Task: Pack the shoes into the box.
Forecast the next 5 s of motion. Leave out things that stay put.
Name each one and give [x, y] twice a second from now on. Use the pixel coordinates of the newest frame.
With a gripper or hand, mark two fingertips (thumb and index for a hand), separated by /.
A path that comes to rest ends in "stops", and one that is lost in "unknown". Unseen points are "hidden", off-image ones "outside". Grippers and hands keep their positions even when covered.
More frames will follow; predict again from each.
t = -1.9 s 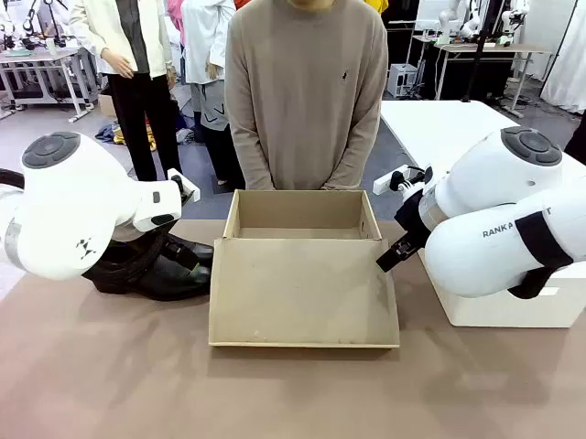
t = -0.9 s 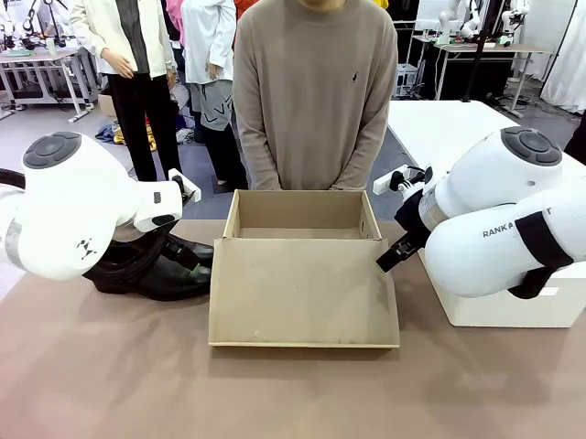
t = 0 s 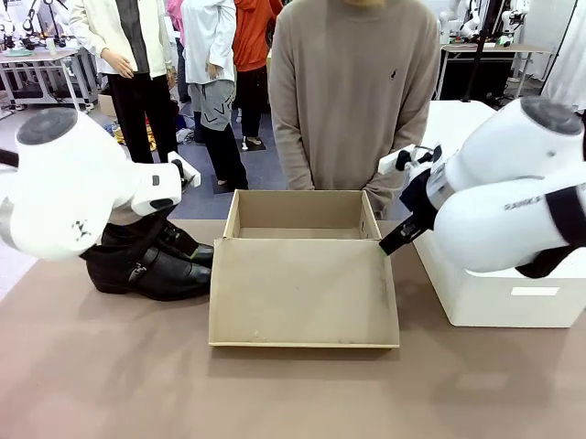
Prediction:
white tissue paper: [502, 229] [502, 229] [502, 229] [502, 229] [502, 229] [502, 229] [502, 229] [502, 229] [487, 190] [444, 173] [388, 188]
hand on the left: outside outside outside outside outside outside outside outside [375, 145]/[379, 170] [352, 148]/[350, 173] [315, 153]/[302, 178]
hand on the right: outside [370, 218]/[375, 227] [370, 218]/[375, 227] [370, 218]/[376, 227] [371, 218]/[376, 227] [369, 196]/[368, 211] [464, 165]/[482, 169] [490, 205]/[504, 204] [488, 149]/[505, 146] [453, 114]/[466, 117] [408, 137]/[412, 146]
robot's left gripper: [192, 251]/[162, 231] [183, 213]/[153, 188] [180, 205]/[156, 176] [145, 202]/[142, 171] [141, 201]/[147, 170] [140, 202]/[144, 170] [140, 202]/[145, 170] [140, 202]/[145, 170] [120, 192]/[131, 161] [107, 165]/[122, 138] [114, 180]/[125, 156]
robot's right gripper: [418, 227]/[386, 248] [435, 196]/[403, 218] [444, 183]/[416, 206] [456, 171]/[446, 198] [455, 178]/[455, 205] stops

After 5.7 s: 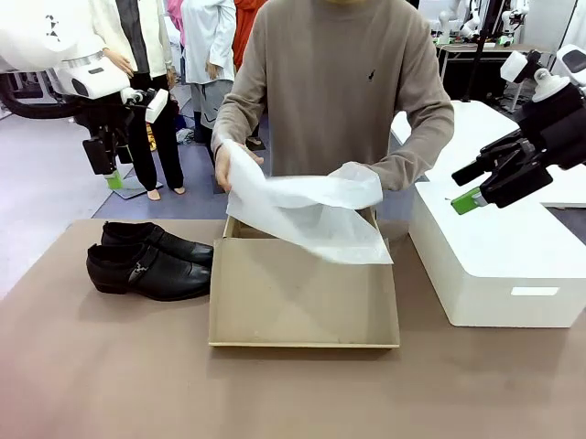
white tissue paper: [309, 208] [316, 181] [318, 166] [317, 180] [302, 217] [305, 225] [309, 224] [311, 246] [312, 257] [312, 263] [311, 266]
hand on the left: [263, 160]/[234, 186] [267, 120]/[271, 131] [269, 106]/[274, 120] [285, 135]/[287, 145] [263, 140]/[253, 150] [249, 220]/[235, 231] [246, 231]/[230, 238] [237, 262]/[225, 269] [235, 261]/[222, 270] [235, 249]/[219, 262] [259, 221]/[245, 233]
hand on the right: [346, 168]/[335, 187] [349, 185]/[336, 210] [340, 182]/[331, 202] [296, 213]/[308, 228] [328, 192]/[347, 203] [339, 155]/[354, 176] [338, 151]/[357, 169] [348, 175]/[359, 187] [359, 195]/[368, 204] [370, 215]/[378, 218] [348, 207]/[356, 211]
robot's left gripper: [117, 186]/[129, 163] [118, 186]/[129, 163] [122, 194]/[130, 170] [118, 202]/[127, 180] [118, 202]/[129, 181] [119, 202]/[129, 180] [120, 204]/[131, 183] [126, 219]/[137, 198] [126, 228]/[139, 208] stops

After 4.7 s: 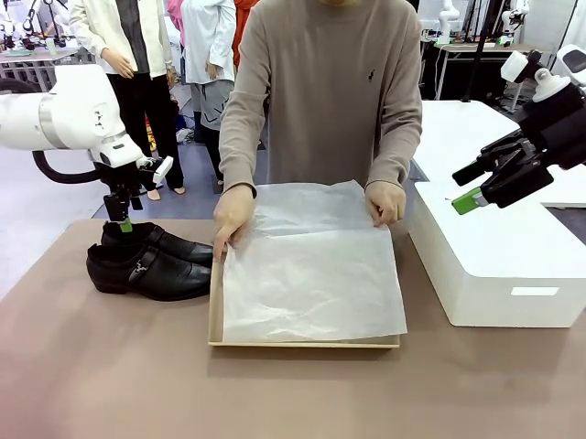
black leather shoe: [155, 246] [155, 246] [155, 246] [155, 246] [155, 246] [155, 247] [155, 247] [153, 246] [143, 225] [140, 198] [154, 176]
hand on the left: [234, 244]/[218, 259] [275, 205]/[263, 217] [299, 191]/[290, 201] [299, 215]/[290, 225] [299, 239]/[290, 249] [287, 236]/[279, 245] [280, 231]/[272, 241] [279, 207]/[275, 217] [294, 160]/[289, 173] [283, 168]/[277, 179] outside
hand on the right: [375, 222]/[383, 224] [331, 197]/[339, 202] [304, 192]/[309, 202] [300, 219]/[300, 234] [297, 247]/[292, 267] [298, 204]/[298, 223] [313, 182]/[314, 199] [328, 196]/[326, 208] [356, 170]/[367, 180] [380, 193]/[390, 201] outside
robot's left gripper: [127, 230]/[139, 209] [128, 227]/[141, 207] [129, 231]/[141, 213] [131, 237]/[144, 219] [133, 242]/[146, 225] [137, 244]/[146, 233] [141, 239]/[142, 237] [140, 238]/[141, 237] [128, 217]/[128, 216] [120, 188]/[121, 188] [132, 164]/[132, 164]

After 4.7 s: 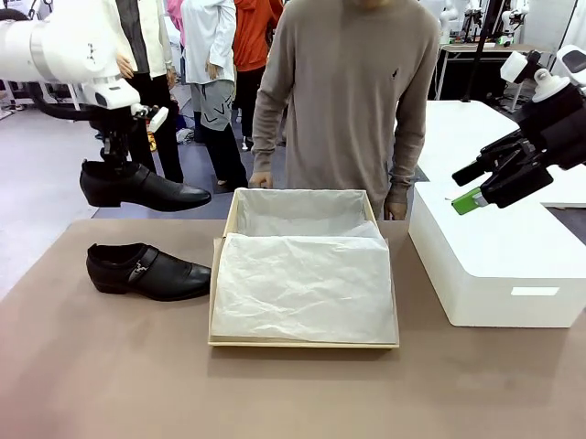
black leather shoe: [141, 187] [163, 168] [173, 171] [180, 172] [209, 171] [252, 178] [274, 187] [277, 190] [286, 195] [297, 201] [299, 207]
robot's left gripper: [124, 178]/[125, 177] [144, 158]/[144, 157] [160, 161]/[160, 160] [159, 161]/[159, 160] [186, 159]/[187, 159] [233, 167]/[233, 167] [255, 177]/[256, 176] [256, 180]/[256, 179] [262, 184]/[262, 183] [275, 190]/[275, 189] [278, 195]/[278, 194]

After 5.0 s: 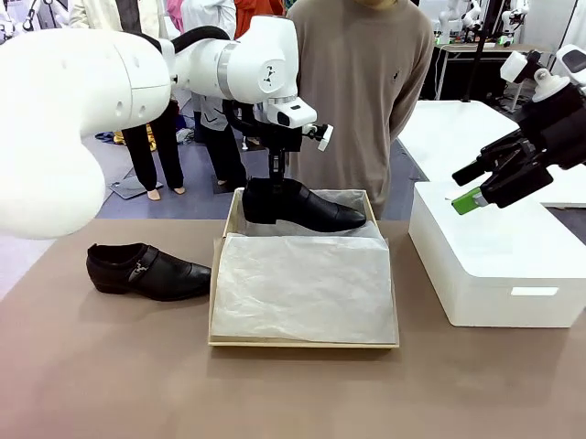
black leather shoe: [299, 207] [300, 212] [293, 221] [290, 226] [289, 232] [288, 234] [288, 234] [288, 234] [288, 234] [288, 234] [291, 228]
hand on the left: outside outside outside outside outside outside outside outside outside [273, 189]/[268, 198] [271, 220]/[268, 233]
hand on the right: outside outside outside outside outside outside outside [376, 210]/[380, 219] [372, 188]/[376, 198] [342, 190]/[344, 198] [320, 223]/[322, 239]
robot's left gripper: [278, 195]/[278, 194] [279, 202]/[279, 201] [273, 211]/[273, 210] [269, 217]/[269, 217] [270, 220]/[269, 213] [263, 200]/[260, 185] [260, 196]/[258, 179] [262, 198]/[259, 180] [256, 190]/[253, 172] [206, 178]/[210, 158] [155, 186]/[168, 165]

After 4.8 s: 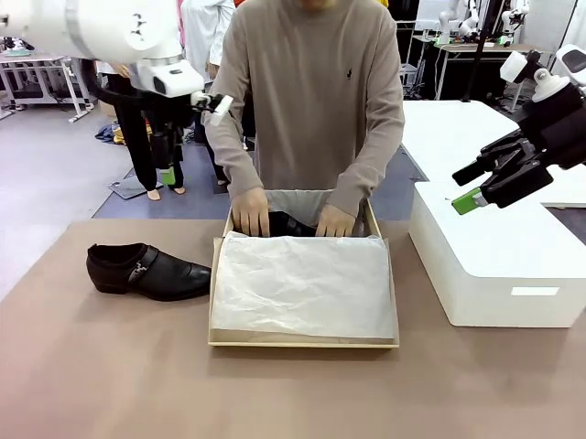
black leather shoe: [288, 234] [295, 220] [298, 219] [300, 223] stops
white tissue paper: [302, 265] [302, 264] [301, 263] [300, 263] [299, 254] [299, 241] [299, 269] stops
hand on the left: [268, 227]/[266, 239] [274, 210]/[270, 225] [257, 201]/[252, 220] [234, 193]/[229, 218] [228, 184]/[225, 204] [233, 173]/[233, 183] [272, 203]/[249, 219] [292, 222]/[277, 238] [286, 176]/[276, 200] [281, 163]/[273, 182] [279, 186]/[273, 192]
hand on the right: [319, 232]/[320, 241] [322, 210]/[326, 235] [322, 205]/[326, 231] [322, 205]/[324, 229] [331, 194]/[332, 211] [347, 175]/[346, 184] [347, 213]/[363, 220] [313, 215]/[324, 236] [331, 174]/[342, 200] [359, 167]/[367, 188] [388, 209]/[394, 214]
robot's left gripper: [169, 182]/[180, 161] [151, 196]/[162, 174] [154, 193]/[166, 171] [154, 193]/[166, 171] [154, 193]/[166, 171] [136, 201]/[148, 179] [113, 225]/[126, 203] [110, 232]/[125, 210] [111, 231]/[126, 209] [114, 236]/[127, 214] [114, 244]/[126, 222]

